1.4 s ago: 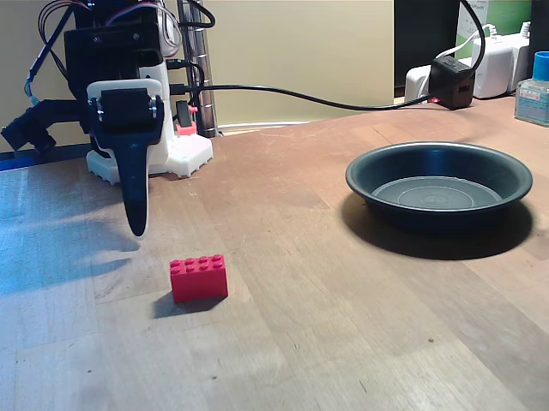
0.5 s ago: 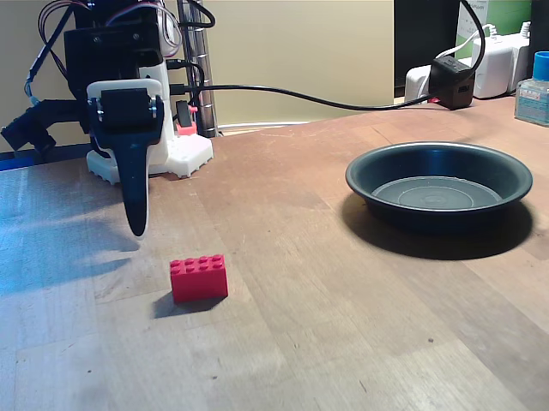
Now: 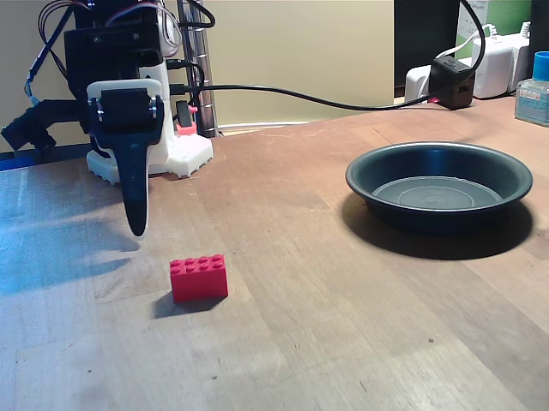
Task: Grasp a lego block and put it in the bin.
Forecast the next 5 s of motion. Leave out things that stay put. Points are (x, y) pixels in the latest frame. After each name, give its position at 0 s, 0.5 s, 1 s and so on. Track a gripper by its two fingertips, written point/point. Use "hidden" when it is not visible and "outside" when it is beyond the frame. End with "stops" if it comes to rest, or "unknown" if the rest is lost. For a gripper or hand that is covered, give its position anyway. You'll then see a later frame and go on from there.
red lego block: (199, 278) (199, 278) (199, 278) (199, 278) (199, 278) (199, 278) (197, 272) (194, 266) (201, 251) (282, 185) (360, 142)
robot gripper: (137, 235)/(140, 235) (135, 219)/(138, 219) (134, 203)/(136, 203) (147, 211)/(144, 204) (170, 236)/(158, 215) (194, 261)/(172, 226) (194, 265)/(175, 236) (194, 269)/(179, 245) (203, 262)/(191, 243) (283, 194)/(272, 178) (358, 148)/(350, 136)

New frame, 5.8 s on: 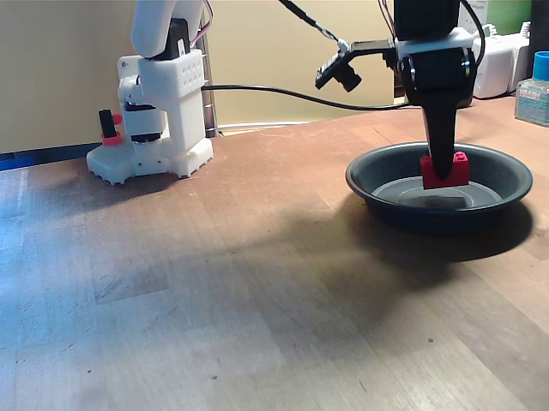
red lego block: (444, 170) (447, 189) stops
robot gripper: (443, 177)/(433, 163) (443, 192)/(432, 168) (434, 131)/(425, 111) (352, 94)/(343, 86) (267, 149)/(260, 140) (182, 205)/(178, 193) (179, 214)/(176, 205) (150, 229)/(147, 220) (151, 238)/(149, 236) (150, 240)/(150, 240) (150, 242)/(150, 243)

